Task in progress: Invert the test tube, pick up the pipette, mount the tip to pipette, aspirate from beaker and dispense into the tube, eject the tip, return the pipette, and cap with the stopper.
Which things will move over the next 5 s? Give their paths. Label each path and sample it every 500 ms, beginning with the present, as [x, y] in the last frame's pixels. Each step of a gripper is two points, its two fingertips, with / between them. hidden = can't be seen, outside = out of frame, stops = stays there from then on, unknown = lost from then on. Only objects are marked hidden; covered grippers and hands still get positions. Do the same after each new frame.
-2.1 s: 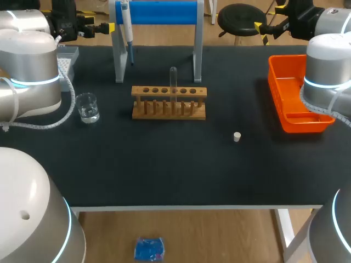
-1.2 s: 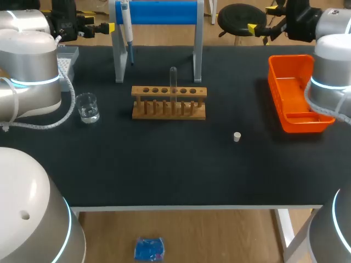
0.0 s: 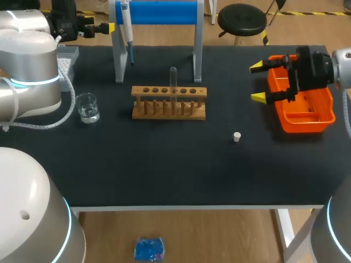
robot's left gripper: [95, 19]/[113, 25] [95, 19]/[113, 25] [112, 36]/[129, 47] [129, 62]/[145, 78] [129, 70]/[144, 87] stops
robot's right gripper: [249, 96]/[248, 72] [248, 98]/[247, 73] [248, 98]/[247, 73] [248, 98]/[247, 73] [248, 98]/[247, 73] [248, 98]/[247, 73] [246, 98]/[245, 74] [223, 86]/[219, 63] [196, 79]/[192, 59] [181, 82]/[176, 63] [173, 84]/[169, 66]

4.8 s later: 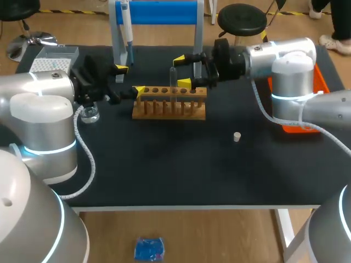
clear glass test tube: [173, 89] [173, 89] [173, 89] [173, 89] [173, 88] [174, 87] [174, 85] [174, 82] [175, 80] [175, 77] [179, 71]
robot's right gripper: [175, 83]/[171, 65] [172, 85]/[168, 67] [171, 89]/[167, 71] [169, 86]/[166, 74] [168, 81]/[167, 77] [168, 79]/[167, 75] [170, 76]/[169, 72] [170, 73]/[169, 69] [170, 70]/[169, 66] [170, 67]/[169, 63] [173, 59]/[172, 55]

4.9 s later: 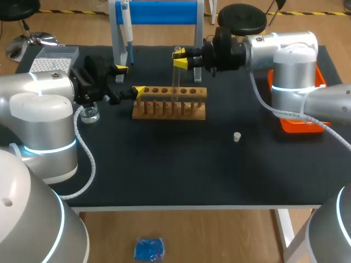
clear glass test tube: [176, 73] [185, 64] [190, 62] [191, 60] [190, 58] [190, 62] [190, 65] [195, 64] [197, 66] [198, 68] [199, 71]
robot's right gripper: [171, 62]/[171, 57] [178, 49]/[177, 46] [182, 47]/[182, 43] [183, 45]/[182, 42] [180, 37]/[180, 38] [178, 38]/[178, 42] [178, 43]/[179, 49] [182, 45]/[182, 52] [183, 44]/[183, 50] [186, 48]/[185, 53] [186, 47]/[186, 53]

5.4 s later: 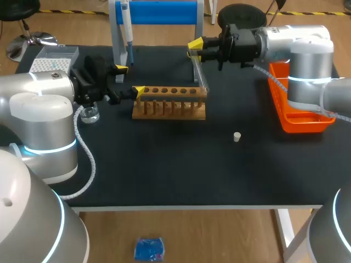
robot's left gripper: [128, 70]/[143, 87] [129, 62]/[144, 82] [130, 52]/[142, 80] [128, 51]/[134, 84] [150, 57]/[150, 88] [154, 59]/[154, 86] [167, 58]/[165, 85] [179, 59]/[177, 84] [184, 57]/[182, 82] [191, 63]/[188, 88] [206, 64]/[202, 89]

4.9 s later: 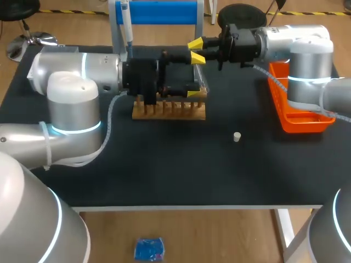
robot's left gripper: [205, 64]/[201, 89] [212, 61]/[205, 87] [214, 63]/[208, 82] [215, 71]/[212, 83] [214, 73]/[212, 85] [213, 77]/[212, 83] stops
robot's right gripper: [186, 47]/[186, 53] [186, 47]/[186, 53] [186, 47]/[186, 53] [186, 47]/[186, 53] [186, 47]/[186, 53] [186, 47]/[186, 53] [186, 45]/[185, 56] [187, 37]/[185, 63] [196, 36]/[192, 57] [220, 51]/[215, 59] [219, 59]/[217, 52]

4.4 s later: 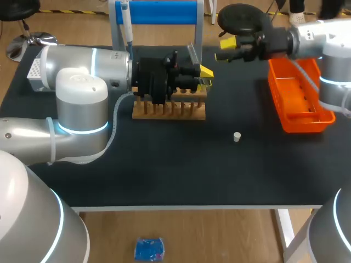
clear glass test tube: [199, 65] [199, 65] [199, 65] [199, 65] [199, 65] [199, 65] [199, 65] [199, 65] [198, 65] [193, 62] [186, 58]
robot's left gripper: [213, 77]/[212, 83] [213, 77]/[212, 83] [213, 77]/[212, 83] [213, 77]/[212, 83] [213, 77]/[212, 83] [213, 77]/[212, 83] [213, 77]/[212, 83] [213, 77]/[212, 83] [213, 77]/[212, 83] [210, 71]/[209, 77] [203, 52]/[203, 60]
robot's right gripper: [218, 45]/[213, 56] [219, 58]/[216, 54] [218, 75]/[217, 56] [216, 91]/[211, 65] [217, 89]/[207, 66] [214, 89]/[207, 67] [213, 95]/[208, 73] [214, 97]/[210, 77] stops

